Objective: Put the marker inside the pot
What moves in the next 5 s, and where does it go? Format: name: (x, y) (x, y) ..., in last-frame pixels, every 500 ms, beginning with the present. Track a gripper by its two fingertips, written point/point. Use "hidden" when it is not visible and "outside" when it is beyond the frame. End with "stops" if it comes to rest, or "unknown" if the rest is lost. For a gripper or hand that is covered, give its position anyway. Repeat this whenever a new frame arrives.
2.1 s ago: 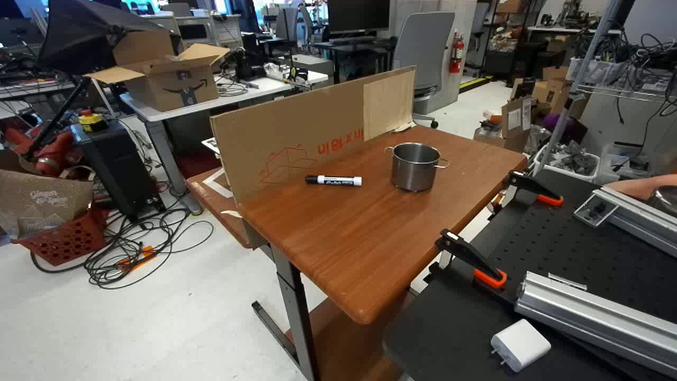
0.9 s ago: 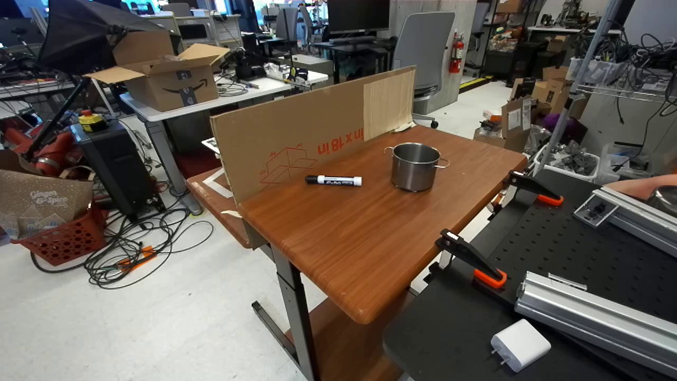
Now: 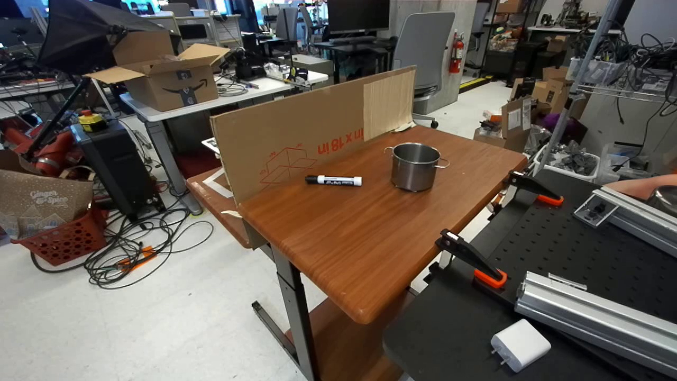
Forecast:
gripper: outside outside outside outside outside outside outside outside outside outside (474, 12)/(450, 26)

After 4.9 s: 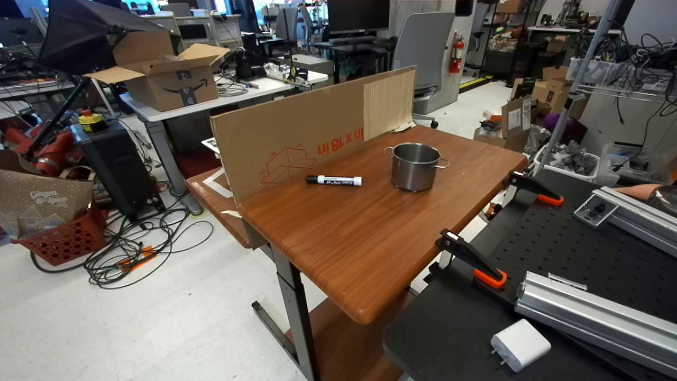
gripper: (491, 2)/(466, 14) (432, 37)/(410, 54) (385, 72)/(368, 91) (354, 107)/(341, 127) (345, 139)/(335, 158) (344, 159)/(335, 179) (334, 164)/(325, 186) (333, 172)/(326, 191) (332, 179)/(330, 185) (332, 177)/(330, 182) (330, 167)/(328, 172)

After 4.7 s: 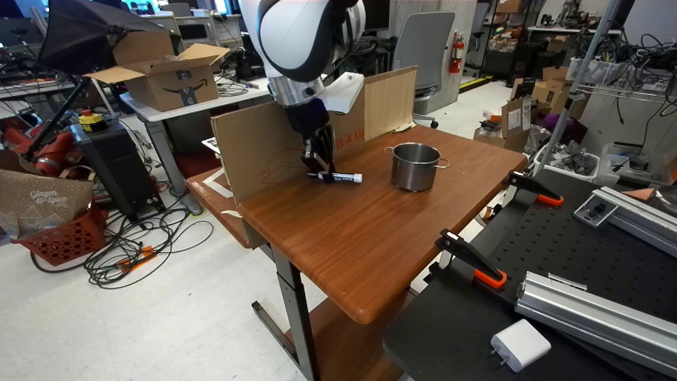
black and white marker: (334, 177) (333, 164) (334, 148) (344, 132) (359, 129) (373, 130) (385, 133) (392, 141) (397, 148) (400, 152) (403, 155)
gripper: (332, 176)/(330, 180) (329, 162)/(327, 167) (331, 145)/(328, 150) (339, 128)/(335, 132) (358, 124)/(355, 128) (370, 121)/(367, 126) (382, 131)/(379, 136) (389, 139)/(385, 144) (392, 144)/(389, 149) (397, 136)/(386, 153) (398, 126)/(382, 148)

